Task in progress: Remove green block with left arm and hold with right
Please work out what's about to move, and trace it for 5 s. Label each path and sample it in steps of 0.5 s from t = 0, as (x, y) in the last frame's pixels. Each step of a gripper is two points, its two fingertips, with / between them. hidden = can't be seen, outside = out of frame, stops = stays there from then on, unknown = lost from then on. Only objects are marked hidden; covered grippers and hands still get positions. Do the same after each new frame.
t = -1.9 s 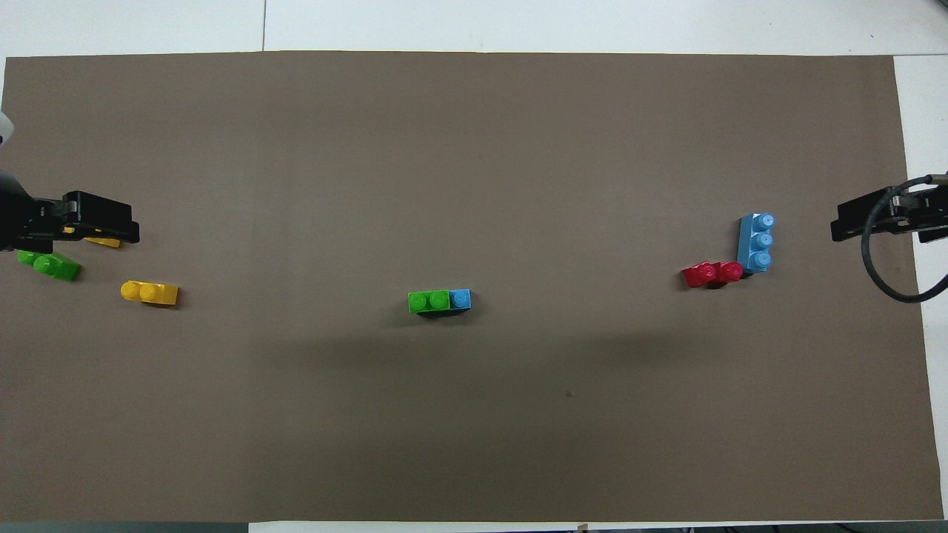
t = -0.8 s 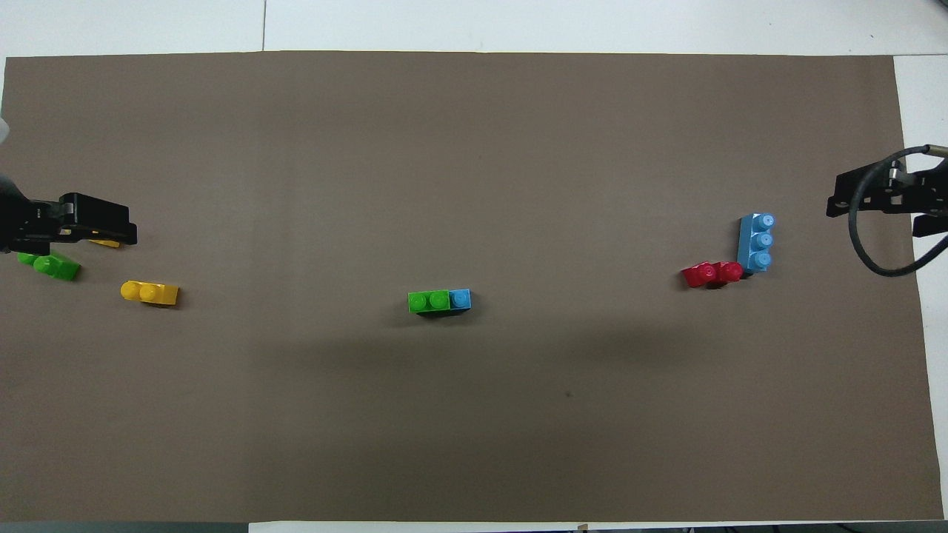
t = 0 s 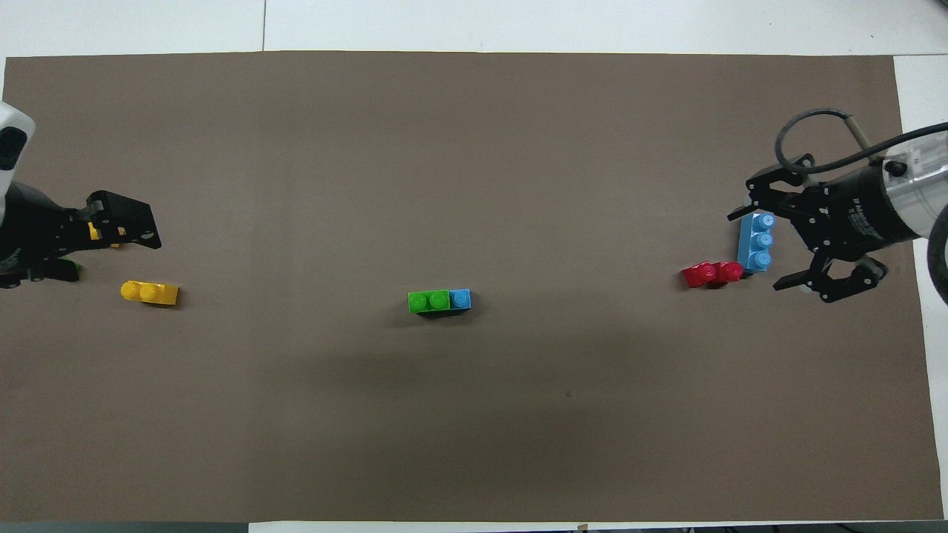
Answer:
robot's left gripper: (150, 238)/(72, 269) (186, 250)/(128, 309) (238, 257)/(212, 332) (306, 270)/(299, 345) (350, 277)/(354, 345) (382, 269)/(394, 330) (393, 263)/(406, 321) (398, 259)/(413, 315) (403, 269)/(418, 323) (409, 274)/(424, 328) (413, 278)/(427, 330)
robot's right gripper: (777, 280)/(734, 218) (676, 290)/(649, 226) (619, 296)/(596, 232) (584, 308)/(570, 243) (531, 318)/(528, 256) (505, 326)/(506, 266) (492, 332)/(494, 274) (483, 330)/(484, 275) (475, 328)/(476, 274) (476, 321)/(476, 268) (463, 329)/(463, 277)

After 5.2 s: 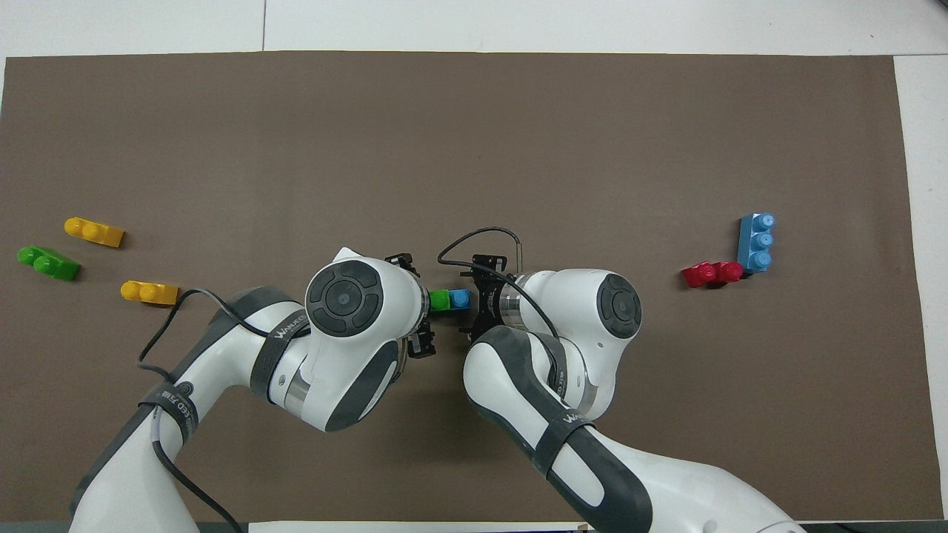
green block: (430, 302) (430, 302) (430, 302) (430, 302) (430, 302) (430, 302) (426, 302) (398, 292) (347, 280) (268, 263) (189, 259)
long blue block: (441, 302) (441, 302) (441, 302) (440, 303) (440, 303) (440, 303) (439, 303) (441, 299) (475, 276) (593, 231) (644, 186)
robot's left gripper: (413, 277)/(427, 330) (414, 278)/(427, 331) (413, 278)/(426, 330) (414, 278)/(427, 331) (421, 286)/(430, 329) (421, 291)/(425, 312) (419, 292)/(423, 312) (391, 282)/(396, 304) (343, 268)/(345, 291) (258, 247)/(256, 270) (183, 244)/(178, 266)
robot's right gripper: (464, 328)/(465, 276) (459, 328)/(460, 281) (456, 322)/(457, 285) (452, 311)/(453, 292) (452, 311)/(453, 292) (452, 312)/(452, 292) (450, 312)/(451, 293) (451, 311)/(451, 292) (484, 287)/(483, 266) (615, 241)/(610, 218) (652, 199)/(646, 177)

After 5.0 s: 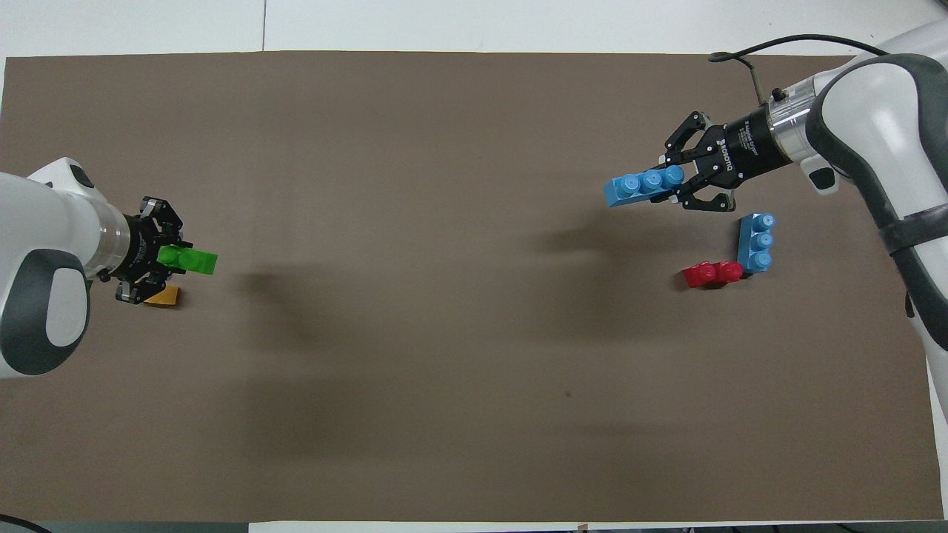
green block: (188, 259) (163, 256) (169, 245) (174, 235) (178, 228) stops
long blue block: (644, 185) (684, 190) (685, 202) (687, 214) (687, 223) stops
robot's left gripper: (183, 244)/(177, 266) (161, 239)/(153, 259) (164, 229)/(156, 248) (171, 214)/(162, 233) (179, 211)/(168, 227) (184, 209)/(162, 233) (171, 196)/(136, 236) (152, 191)/(114, 233) (131, 193)/(81, 233) (108, 210)/(42, 242) (104, 238)/(23, 253)
robot's right gripper: (653, 199)/(647, 177) (692, 201)/(686, 181) (685, 214)/(681, 195) (688, 230)/(684, 211) (695, 231)/(691, 212) (692, 234)/(688, 216) (699, 242)/(691, 201) (705, 225)/(698, 176) (728, 236)/(708, 173) (792, 274)/(733, 230) (850, 273)/(774, 269)

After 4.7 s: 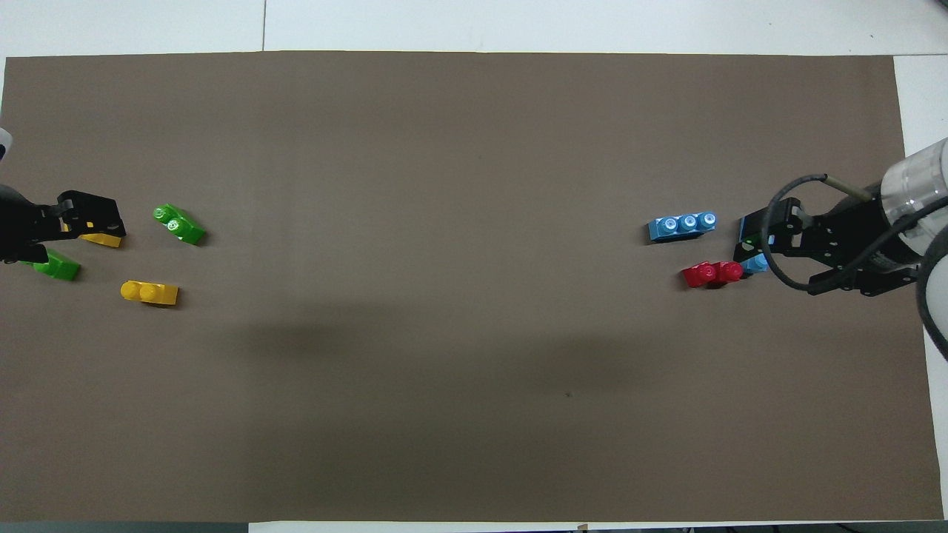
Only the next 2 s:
robot's left gripper: (115, 228)/(42, 252) (102, 248)/(20, 261) (99, 244)/(16, 257) stops
robot's right gripper: (810, 284)/(741, 255) (866, 263)/(790, 272) (887, 229)/(810, 236) (901, 229)/(822, 235) (901, 229)/(822, 235)

